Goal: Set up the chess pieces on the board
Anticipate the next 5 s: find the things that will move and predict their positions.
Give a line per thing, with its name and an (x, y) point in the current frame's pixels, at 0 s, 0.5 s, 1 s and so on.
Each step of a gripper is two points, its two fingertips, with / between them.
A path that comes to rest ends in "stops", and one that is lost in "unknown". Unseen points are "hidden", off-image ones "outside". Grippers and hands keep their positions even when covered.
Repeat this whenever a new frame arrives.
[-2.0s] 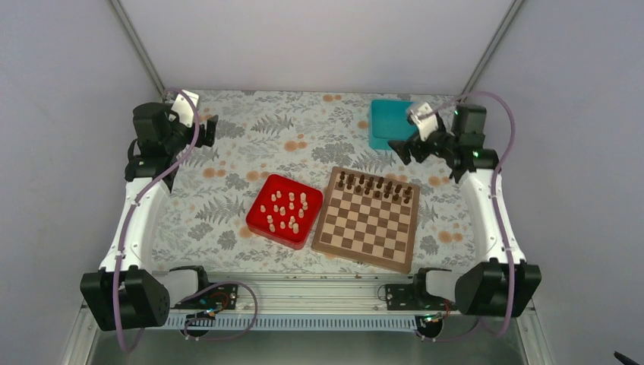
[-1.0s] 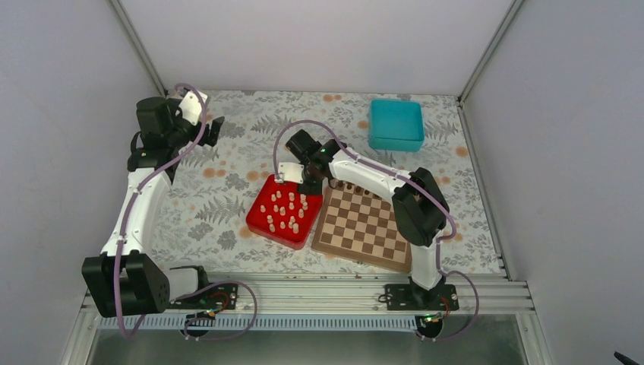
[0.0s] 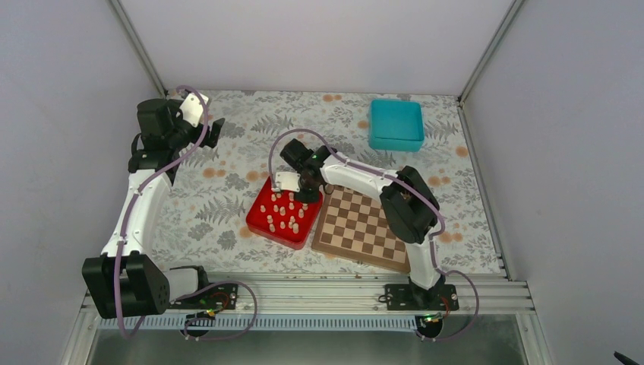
robot's left gripper: (192, 103)/(223, 120) (192, 104)/(223, 121) (193, 105)/(224, 122) (195, 109)/(225, 125) (196, 113)/(226, 130) stops
robot's right gripper: (301, 200)/(302, 190) (303, 197)/(303, 193) (322, 173)/(323, 168) (365, 223)/(365, 219) (367, 236)/(368, 232) (370, 239)/(370, 236) (369, 242)/(370, 239) (371, 242)/(371, 238) (370, 242)/(371, 238) (369, 245)/(371, 236) (361, 239)/(364, 218)

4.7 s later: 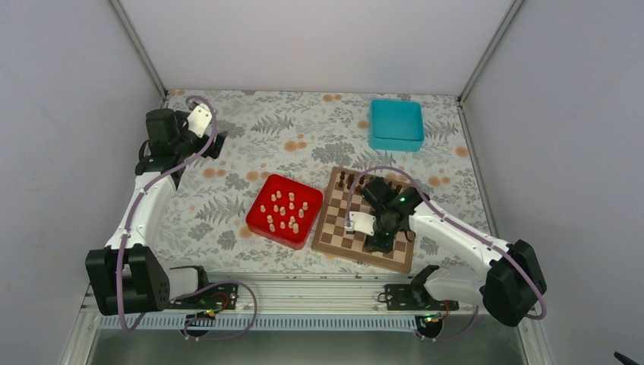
robot's right gripper: (368, 250)/(370, 235) (346, 216)/(348, 196) (301, 190)/(302, 180) (290, 198)/(290, 189) (291, 195)/(291, 189) (292, 194)/(292, 193) (340, 202)/(340, 200) (378, 240)/(378, 238) (387, 238)/(387, 236) (386, 238)/(386, 236) (376, 223)/(376, 220)

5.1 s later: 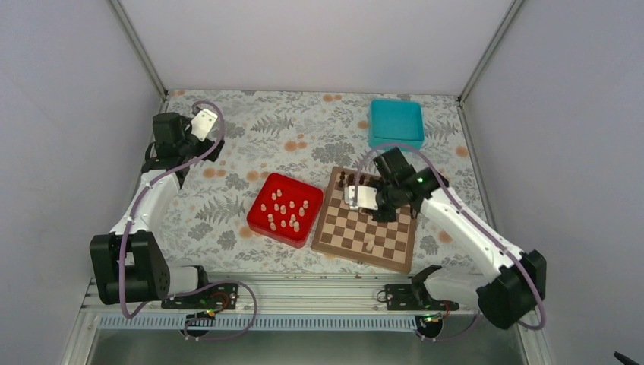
robot's right gripper: (364, 210)/(364, 208) (344, 230)/(344, 228) (336, 238)/(335, 236) (336, 239)/(335, 237) (336, 239)/(335, 237) (336, 243)/(334, 230) (298, 192)/(297, 177) (283, 214)/(281, 202) (282, 214)/(280, 204) (280, 212)/(278, 202) (275, 210)/(273, 201)

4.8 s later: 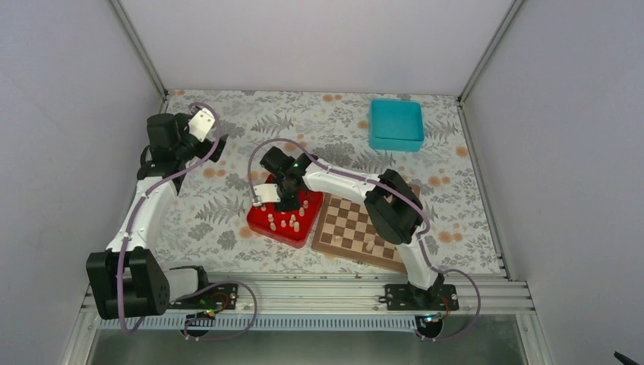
robot's right gripper: (277, 211)/(275, 201) (268, 209)/(267, 200) (263, 209)/(262, 201) (262, 210)/(261, 202) (261, 208)/(261, 204) (262, 208)/(262, 206) (290, 191)/(289, 189) (331, 216)/(331, 215) (327, 223)/(327, 221) (328, 226)/(328, 224) (329, 230)/(328, 220)

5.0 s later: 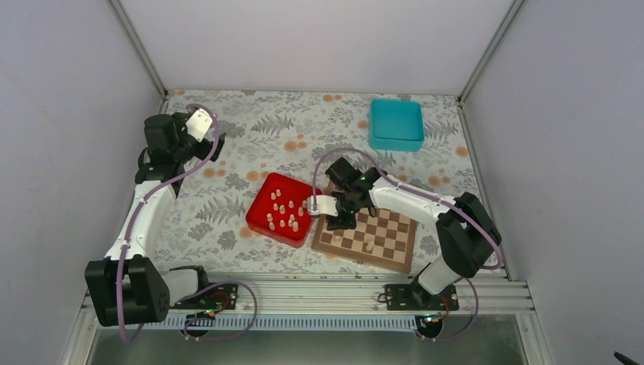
robot's right gripper: (329, 229)/(328, 219) (285, 204)/(284, 195) (267, 217)/(266, 210) stops

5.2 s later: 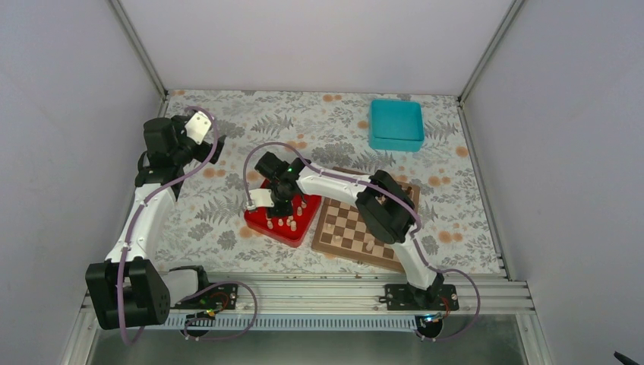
light chess piece: (269, 217) (269, 217) hidden hidden hidden hidden hidden hidden (325, 237) stops
robot's right gripper: (270, 216)/(268, 209) (269, 216)/(268, 211) (268, 210)/(267, 207) (303, 208)/(303, 205) (327, 229)/(327, 226) (327, 234)/(327, 231) (327, 237)/(326, 232) (323, 233)/(322, 223) (279, 214)/(277, 204) (271, 223)/(268, 215) (270, 224)/(268, 217)

